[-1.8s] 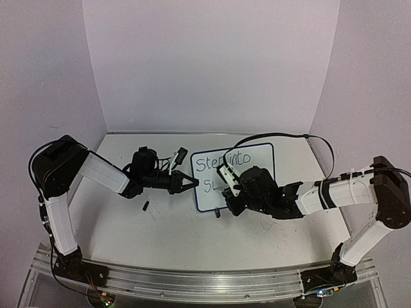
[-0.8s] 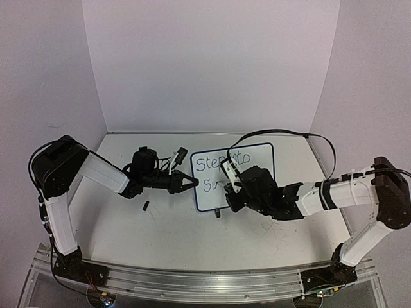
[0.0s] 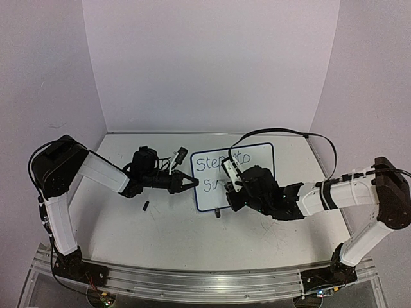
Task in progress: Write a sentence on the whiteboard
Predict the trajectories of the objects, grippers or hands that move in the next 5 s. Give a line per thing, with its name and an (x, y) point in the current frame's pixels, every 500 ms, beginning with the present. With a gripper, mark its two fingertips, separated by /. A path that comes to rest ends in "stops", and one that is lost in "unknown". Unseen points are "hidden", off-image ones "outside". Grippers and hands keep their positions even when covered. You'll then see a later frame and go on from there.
white marker pen: (231, 187) (231, 187) (231, 187) (231, 192) (238, 182) (237, 185) (238, 185) (236, 188) (235, 191) (237, 192) (243, 186)
robot's right gripper: (227, 186)/(229, 185) (227, 186)/(229, 185) (226, 187)/(228, 186) (227, 192)/(229, 191) (235, 181)/(237, 180) (233, 185)/(235, 184) (233, 185)/(235, 184) (231, 187)/(233, 186) (231, 191)/(233, 190) (232, 193)/(234, 192) (240, 184)/(242, 183)

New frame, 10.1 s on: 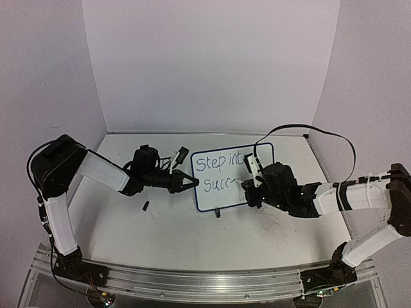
white marker pen: (247, 186) (247, 186) (246, 186) (245, 189) (246, 191) (250, 189) (256, 187) (255, 186) (253, 184) (251, 184) (250, 187)

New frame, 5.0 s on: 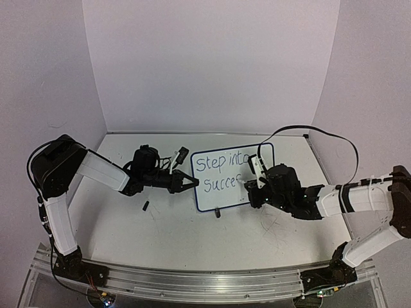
white marker pen: (250, 187) (251, 188) (252, 190) (252, 190) (254, 188) (256, 185) (256, 184) (254, 186) (256, 187) (258, 189) (256, 191)
robot's right gripper: (246, 185)/(248, 184) (248, 186)/(250, 186) (248, 188)/(250, 187) (247, 192)/(249, 191) (254, 182)/(256, 181) (254, 182)/(256, 181) (252, 182)/(254, 181) (249, 185)/(251, 184) (252, 186)/(254, 185) (254, 187)/(256, 186) (252, 190)/(255, 189)

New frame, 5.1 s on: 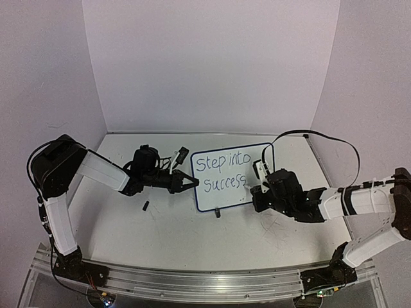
white marker pen: (256, 192) (259, 187) (260, 186) (259, 189) (265, 183) (272, 174) (271, 173) (269, 171) (266, 168) (237, 159) (218, 166)
dark marker cap: (146, 206) (146, 206) (146, 206) (146, 206) (146, 206) (146, 206) hidden hidden hidden (177, 161) hidden
robot's left gripper: (197, 183)/(197, 183) (197, 183)/(197, 183) (197, 183)/(197, 183) (197, 183)/(197, 183) (197, 183)/(197, 183) (185, 182)/(192, 186) (150, 197)/(164, 197) (139, 207)/(151, 209) (142, 205)/(145, 206) (161, 164)/(164, 166) (183, 171)/(184, 174)
robot's right gripper: (252, 190)/(254, 190) (254, 186)/(256, 185) (255, 186)/(257, 185) (255, 188)/(257, 187) (256, 188)/(258, 187) (268, 173)/(270, 172) (266, 173)/(268, 172) (265, 170)/(267, 169) (263, 168)/(265, 167) (229, 159)/(231, 158) (208, 168)/(210, 168)

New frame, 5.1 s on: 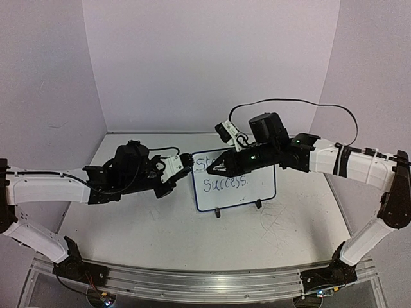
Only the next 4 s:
white marker pen: (215, 169) (215, 168) (214, 169) (213, 172) (209, 179) (203, 186) (196, 189) (153, 188) (160, 203)
dark marker cap: hidden hidden hidden hidden hidden (188, 190) (183, 195) (151, 203) (155, 215)
robot's left gripper: (184, 171)/(185, 174) (184, 174)/(185, 177) (184, 176)/(185, 178) (184, 176)/(185, 178) (186, 181)/(187, 183) (188, 196)/(188, 199) (181, 196)/(182, 198) (145, 208)/(147, 208) (146, 214)/(157, 214)
robot's right gripper: (209, 170)/(210, 170) (209, 170)/(210, 170) (208, 171)/(210, 170) (207, 174)/(208, 174) (202, 178)/(203, 178) (199, 195)/(200, 194) (202, 187)/(213, 184) (261, 114)/(285, 114) (288, 110)/(314, 112)

